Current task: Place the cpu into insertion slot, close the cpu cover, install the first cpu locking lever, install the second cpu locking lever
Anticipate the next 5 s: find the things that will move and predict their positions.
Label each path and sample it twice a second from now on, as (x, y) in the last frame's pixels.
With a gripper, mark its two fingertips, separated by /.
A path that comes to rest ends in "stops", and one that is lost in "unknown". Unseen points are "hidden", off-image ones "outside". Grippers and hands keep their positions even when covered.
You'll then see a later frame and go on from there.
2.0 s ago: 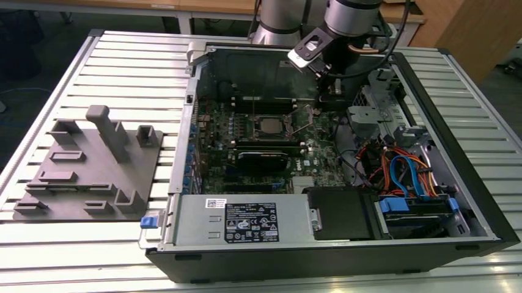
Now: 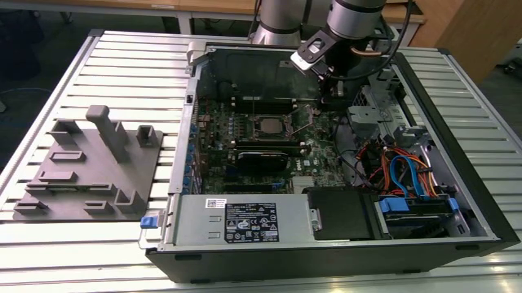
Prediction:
gripper: (320, 113)/(320, 113) (320, 113)/(320, 113) (320, 113)/(320, 113) (321, 114)/(321, 114) (320, 117)/(320, 117) (314, 119)/(314, 119) (313, 119)/(313, 119) (312, 119)/(312, 119) stops

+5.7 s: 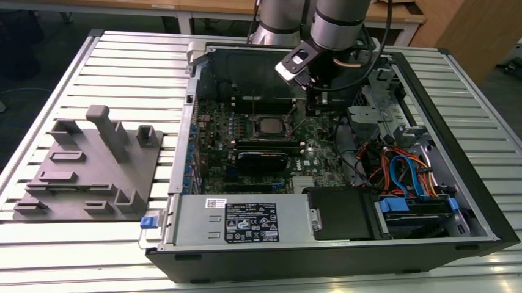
metal cpu socket cover: (296, 116) (295, 115) (294, 115) (293, 115) (291, 115) (290, 114) (290, 114) (288, 114) (283, 117) (273, 124) (271, 125)
gripper: (308, 119)/(308, 119) (304, 119)/(304, 119) (304, 119)/(304, 119) (303, 119)/(303, 119) (300, 119)/(300, 119) (297, 119)/(297, 119) stops

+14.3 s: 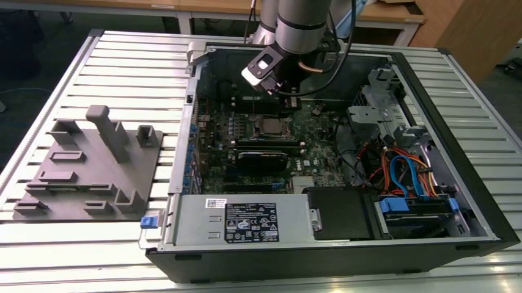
gripper: (281, 122)/(281, 122) (277, 123)/(277, 123) (272, 124)/(272, 124) (268, 125)/(268, 125) (266, 126)/(266, 125) (266, 126)/(266, 125) stops

